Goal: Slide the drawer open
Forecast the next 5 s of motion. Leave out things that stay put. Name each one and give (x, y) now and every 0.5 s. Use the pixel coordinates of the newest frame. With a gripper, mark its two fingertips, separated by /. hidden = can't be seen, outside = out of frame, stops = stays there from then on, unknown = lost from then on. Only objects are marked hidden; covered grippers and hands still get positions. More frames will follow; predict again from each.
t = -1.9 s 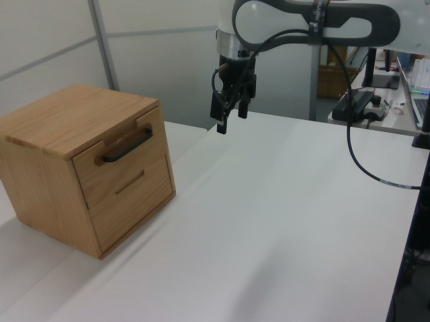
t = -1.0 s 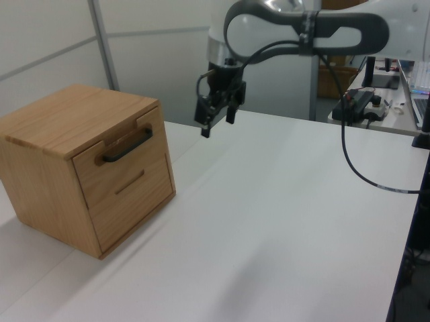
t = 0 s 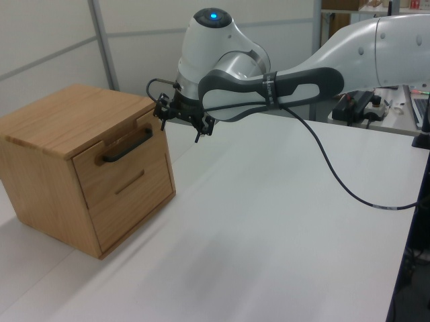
wooden drawer with black handle: (122, 157) (122, 157) (122, 157) (122, 157) (122, 157) (123, 157) (129, 160) (136, 162) (145, 165) (153, 167) (159, 169)
gripper: (196, 140)/(165, 129) (176, 150)/(148, 135) (161, 153)/(135, 136) (151, 154)/(132, 141) (138, 151)/(132, 147) (139, 151)/(132, 147) (147, 153)/(141, 149) (161, 157)/(155, 153) (178, 161)/(171, 158) (195, 165)/(188, 161) (206, 167)/(199, 164)

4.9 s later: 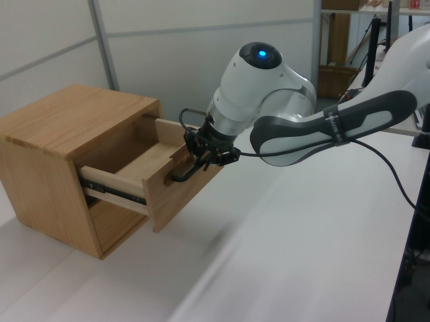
wooden drawer with black handle: (158, 168) (163, 169) (166, 170) stops
gripper: (204, 167)/(197, 163) (216, 170)/(208, 167) (221, 171)/(214, 168) (229, 174)/(215, 168) (242, 174)/(210, 163) (243, 171)/(208, 162) (258, 166)/(224, 174) (273, 155)/(257, 175) (267, 145)/(252, 165) (263, 143)/(248, 162) (263, 141)/(248, 161)

